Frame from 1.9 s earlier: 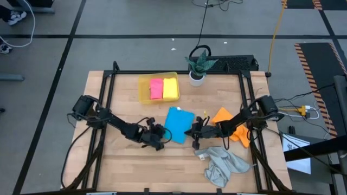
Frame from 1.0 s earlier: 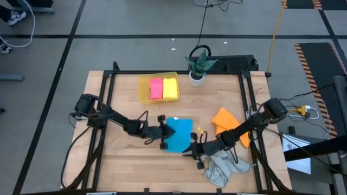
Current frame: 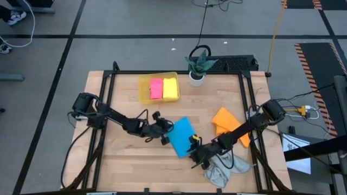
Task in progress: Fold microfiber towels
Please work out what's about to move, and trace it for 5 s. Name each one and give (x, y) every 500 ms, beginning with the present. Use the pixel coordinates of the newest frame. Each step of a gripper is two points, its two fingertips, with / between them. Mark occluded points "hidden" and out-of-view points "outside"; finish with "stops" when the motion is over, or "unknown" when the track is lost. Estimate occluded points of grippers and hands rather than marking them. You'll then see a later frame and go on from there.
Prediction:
blue microfiber towel: (182, 137) (182, 140) (182, 142) (179, 142) (175, 141) (174, 139) (173, 137) (174, 138) (176, 140) stops
robot's left gripper: (173, 126)/(173, 126) (169, 126)/(170, 126) (168, 123)/(168, 124) (173, 137)/(174, 138) (173, 138)/(173, 138) (168, 134)/(168, 134) (162, 130)/(162, 131) (161, 130)/(161, 130) (161, 130)/(162, 130) (167, 135)/(167, 135) (168, 135)/(168, 136)
robot's right gripper: (188, 157)/(186, 152) (186, 152)/(186, 150) (187, 159)/(187, 159) (184, 159)/(184, 159) (178, 149)/(178, 149) (175, 138)/(175, 138) (171, 135)/(171, 135) (168, 131)/(168, 131) (174, 140)/(174, 140) (173, 138)/(173, 138) (176, 134)/(176, 134)

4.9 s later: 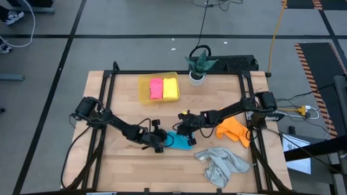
robot's left gripper: (168, 135)/(168, 135) (166, 136)/(166, 136) (170, 136)/(170, 136) (172, 130)/(172, 130) (171, 129)/(171, 129) (172, 133)/(173, 134) (170, 128)/(170, 128) stops
robot's right gripper: (176, 134)/(176, 134) (176, 134)/(176, 134) (175, 127)/(175, 123) (185, 140)/(185, 137) (188, 128)/(188, 127) (187, 139)/(187, 139) (188, 130)/(188, 130) (187, 129)/(187, 129) (185, 128)/(185, 128) (184, 127)/(184, 127) (182, 128)/(182, 128)

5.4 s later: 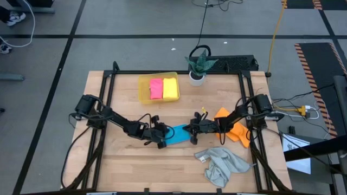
blue microfiber towel: (176, 134) (174, 131) (172, 128) (170, 125) (170, 125) (169, 123) (168, 122) (169, 122) (169, 123) (170, 118) (169, 109)
robot's left gripper: (168, 131)/(168, 131) (170, 128)/(170, 129) (168, 137)/(168, 138) (161, 124)/(162, 125) (166, 125)/(166, 125) (165, 122)/(165, 122) (167, 120)/(167, 121) (168, 121)/(168, 121) (170, 123)/(170, 123) (157, 118)/(157, 119) (150, 121)/(151, 122)
robot's right gripper: (183, 128)/(183, 128) (185, 126)/(185, 124) (182, 125)/(182, 124) (184, 134)/(184, 134) (179, 141)/(177, 136) (176, 135)/(174, 131) (175, 133)/(173, 128) (176, 133)/(173, 128) (174, 131)/(173, 129) (176, 133)/(176, 133) (171, 101)/(171, 101)

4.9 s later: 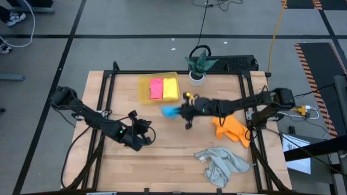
blue microfiber towel: (170, 112) (163, 96) (156, 81) (159, 82) (164, 86) (166, 93) (167, 96) (168, 92) (169, 99) (172, 103) (173, 108)
yellow plastic bin: (159, 88) (159, 88) (159, 88) (159, 88) (159, 88) (166, 95) (174, 104) (177, 107) (181, 107) (185, 113) (187, 115)
pink folded towel: (156, 89) (156, 89) (156, 89) (156, 89) (156, 89) (163, 97) (171, 105) (173, 107) (177, 108) (180, 114) (181, 116)
yellow folded towel: (170, 88) (170, 88) (170, 88) (170, 88) (170, 88) (178, 98) (186, 108) (189, 111) (193, 109) (197, 118) (199, 120)
robot's left gripper: (152, 121)/(152, 121) (146, 122)/(146, 122) (126, 99)/(126, 99) (130, 89)/(130, 89) (131, 80)/(131, 80) (146, 83)/(146, 83) (157, 93)/(157, 93) (155, 106)/(155, 106) (160, 114)/(160, 114) (163, 118)/(164, 118) (163, 118)/(164, 118)
robot's right gripper: (173, 111)/(172, 111) (164, 80)/(164, 80) (157, 78)/(158, 78) (161, 83)/(161, 82) (169, 87)/(169, 87) (168, 91)/(168, 90) (169, 93)/(169, 93) (169, 91)/(169, 91) (169, 103)/(169, 103) (171, 112)/(171, 110) (174, 122)/(173, 118)

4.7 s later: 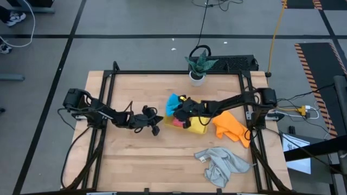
blue microfiber towel: (173, 105) (173, 111) (175, 111) (174, 112) (175, 112) (175, 112) (182, 114) (182, 114) (182, 115) (186, 116) (185, 117)
yellow plastic bin: (187, 115) (187, 115) (187, 115) (187, 115) (187, 115) (187, 115) (193, 118) (193, 118) (194, 118) (198, 118) (198, 118)
pink folded towel: (181, 116) (181, 116) (181, 116) (181, 116) (182, 116) (183, 117) (189, 119) (189, 119) (190, 119) (195, 120) (195, 120)
yellow folded towel: (199, 121) (199, 120) (200, 120) (198, 120) (199, 120) (199, 120) (205, 123) (205, 123) (205, 123) (210, 122) (210, 122)
robot's right gripper: (173, 113)/(173, 110) (173, 122)/(172, 117) (177, 111)/(177, 111) (172, 118)/(172, 118) (178, 117)/(178, 117) (183, 112)/(183, 112) (190, 113)/(190, 113) (186, 118)/(186, 118) (189, 120)/(189, 120) (195, 124)/(195, 124) (188, 124)/(188, 124)

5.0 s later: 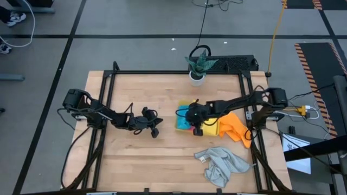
blue microfiber towel: (185, 117) (185, 117) (185, 118) (185, 118) (185, 117) (183, 117) (180, 116) (174, 111) (170, 110) stops
yellow plastic bin: (198, 118) (198, 118) (198, 118) (197, 118) (197, 117) (196, 117) (193, 116) (188, 111) (184, 110) stops
pink folded towel: (195, 120) (195, 120) (195, 120) (195, 120) (194, 120) (193, 119) (191, 118) (185, 113) (182, 112) stops
yellow folded towel: (210, 122) (210, 122) (210, 122) (210, 122) (209, 122) (208, 122) (205, 120) (200, 114) (195, 113) stops
robot's left gripper: (163, 120)/(163, 120) (163, 120)/(163, 120) (163, 120)/(163, 120) (162, 120)/(163, 121) (162, 120)/(163, 121) (163, 120)/(163, 121) (163, 120)/(163, 121) (162, 119)/(162, 119) (160, 121)/(160, 122) (160, 125)/(160, 125) (161, 128)/(161, 128)
robot's right gripper: (188, 124)/(188, 124) (192, 123)/(192, 123) (184, 122)/(184, 122) (187, 123)/(187, 123) (184, 127)/(184, 127) (182, 125)/(182, 125) (184, 114)/(184, 114) (174, 109)/(174, 109) (169, 103)/(169, 103) (202, 114)/(202, 114) (202, 117)/(202, 117)

